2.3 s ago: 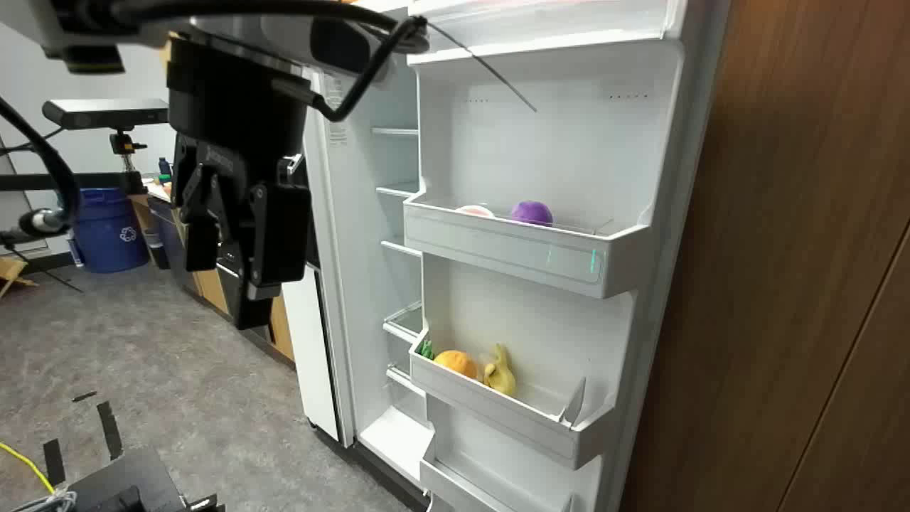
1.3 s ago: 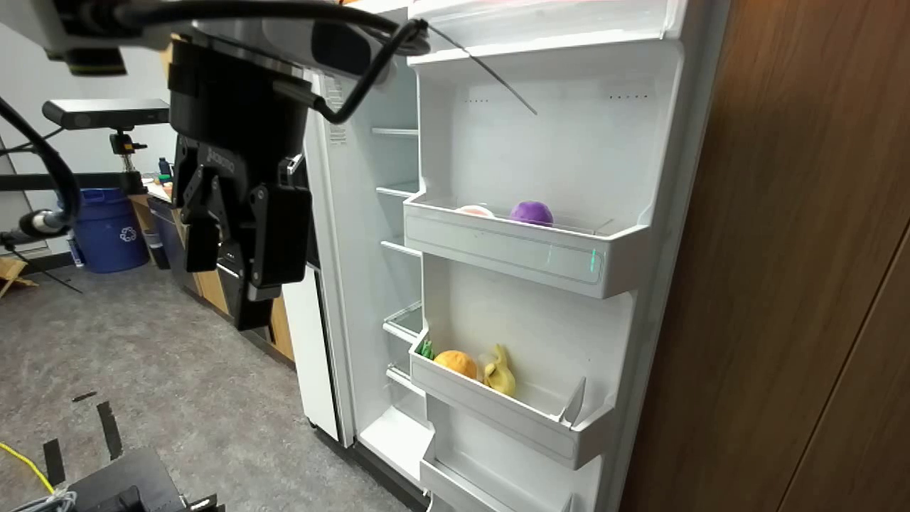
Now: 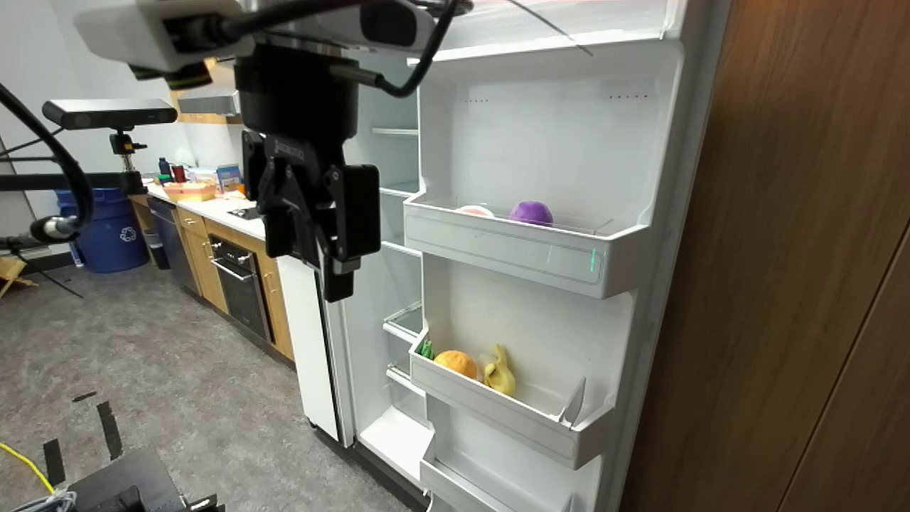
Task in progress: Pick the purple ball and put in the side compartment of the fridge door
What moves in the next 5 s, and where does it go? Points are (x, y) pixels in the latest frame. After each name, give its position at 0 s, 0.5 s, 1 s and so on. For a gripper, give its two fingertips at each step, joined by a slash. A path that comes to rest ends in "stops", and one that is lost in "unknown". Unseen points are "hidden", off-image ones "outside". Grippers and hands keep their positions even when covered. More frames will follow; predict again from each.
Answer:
gripper: (336, 298)/(282, 259) (406, 281)/(350, 248) (463, 249)/(406, 229) (474, 245)/(418, 227) (479, 242)/(423, 225) (515, 232)/(460, 221) (531, 203)/(480, 200) (541, 205)/(491, 203) (540, 208)/(490, 205) (544, 204)/(495, 202) (546, 205)/(497, 202)

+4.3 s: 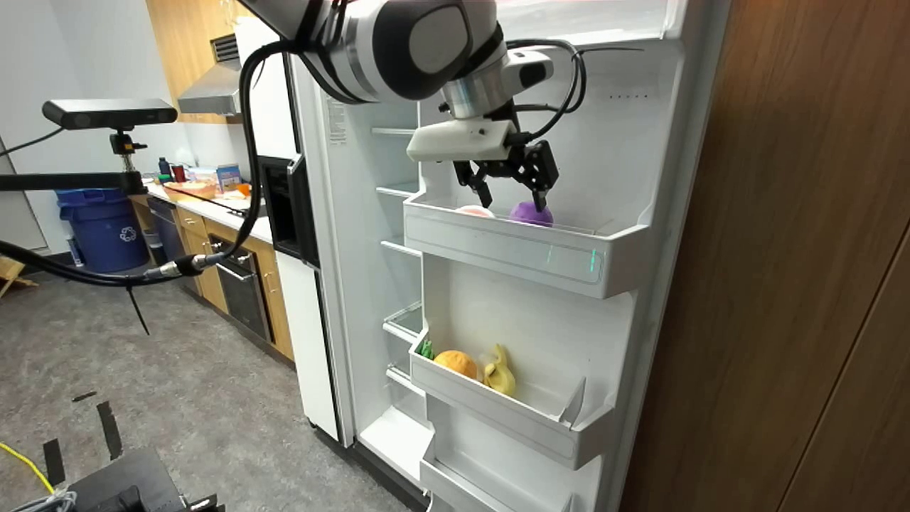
gripper: (540, 209)/(491, 207) (546, 204)/(497, 202) (547, 205)/(498, 204) (551, 212)/(503, 213) (549, 204)/(503, 201) (555, 208)/(509, 204) (557, 216)/(512, 212) (549, 214)/(528, 212) (540, 209)/(539, 209) (535, 192)/(535, 192) (547, 194)/(524, 194)

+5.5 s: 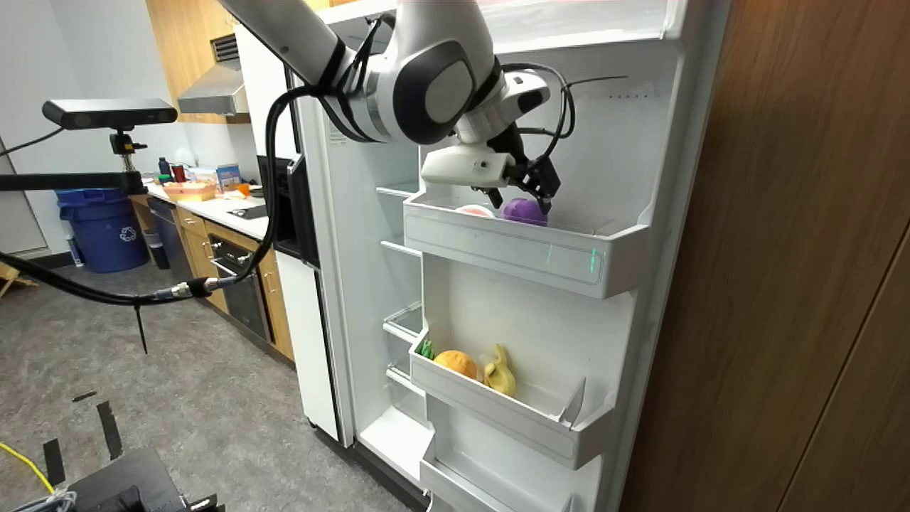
purple ball: (525, 219) (529, 219) (534, 218) (529, 205) (520, 187) (496, 199) (469, 216) (443, 234) (440, 259) (437, 282) (437, 290)
gripper: (545, 211)/(501, 206) (540, 216)/(508, 212) (534, 213)/(526, 212) (530, 206)/(530, 206) (517, 176)/(517, 176) (490, 166)/(490, 166) (458, 180)/(457, 180) (440, 220)/(439, 220) (434, 248)/(434, 248) (434, 270)/(433, 270) (432, 277)/(432, 277)

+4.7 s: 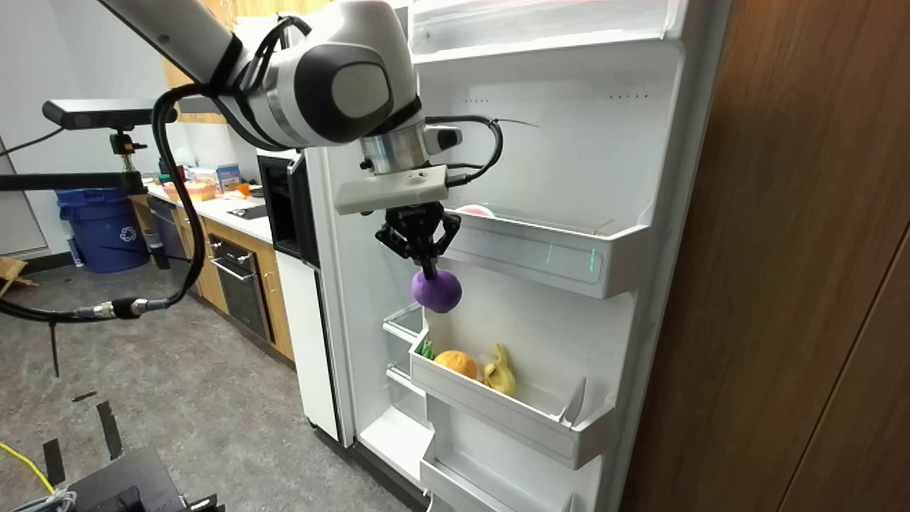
purple ball: (437, 290) (437, 291) (438, 297) (444, 314) (455, 321) (448, 353) (448, 360) (448, 360) (452, 360) (460, 360) (477, 363)
gripper: (432, 277)/(432, 277) (432, 277)/(432, 277) (433, 285)/(432, 285) (433, 308)/(433, 308) (449, 308)/(448, 308) (438, 346)/(437, 347) (438, 351)/(438, 351) (438, 351)/(438, 351) (438, 351)/(438, 352) (450, 348)/(450, 348) (469, 347)/(468, 347)

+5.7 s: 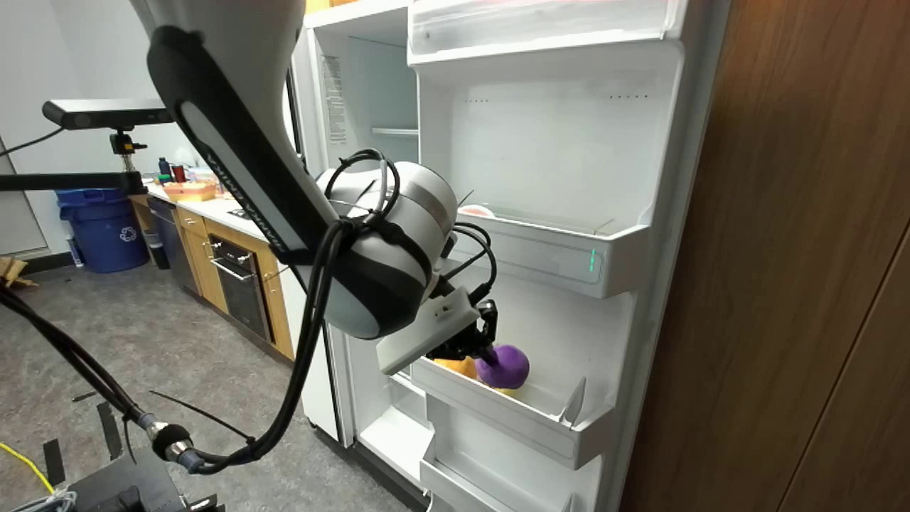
purple ball: (502, 367) (505, 372) (508, 377) (509, 378) (503, 374) (492, 357) (453, 343) (450, 340) (480, 377) (499, 397) (503, 398)
gripper: (490, 360)/(490, 360) (497, 372)/(496, 372) (497, 372)/(497, 372) (497, 372)/(497, 372) (495, 370)/(494, 371) (483, 351)/(483, 351) (441, 338)/(440, 338) (439, 331)/(439, 332) (456, 337)/(451, 342) (496, 351)/(470, 372) (510, 386)/(463, 411)

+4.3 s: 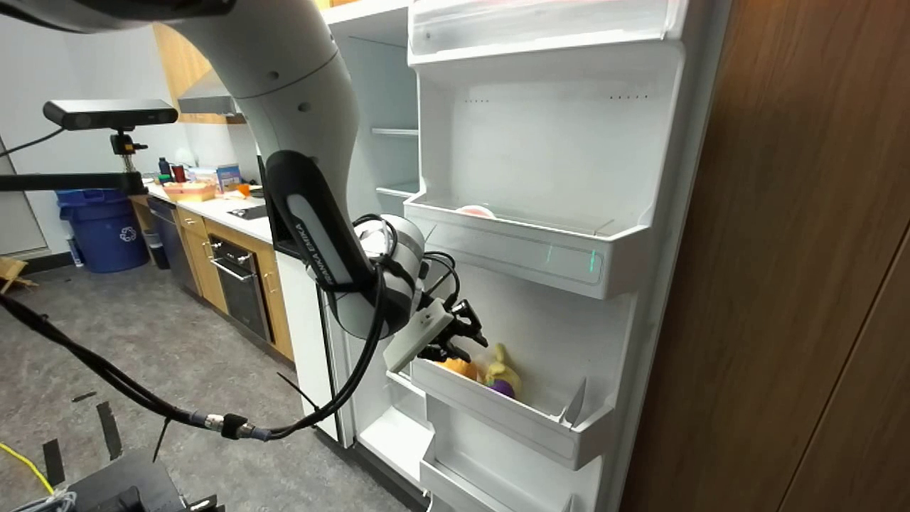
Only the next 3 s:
gripper: (482, 343)/(467, 357) (504, 365)/(463, 390) (506, 424)/(453, 448) (497, 449)/(440, 471) (430, 362)/(381, 372) (424, 347)/(376, 356) (427, 350)/(379, 359)

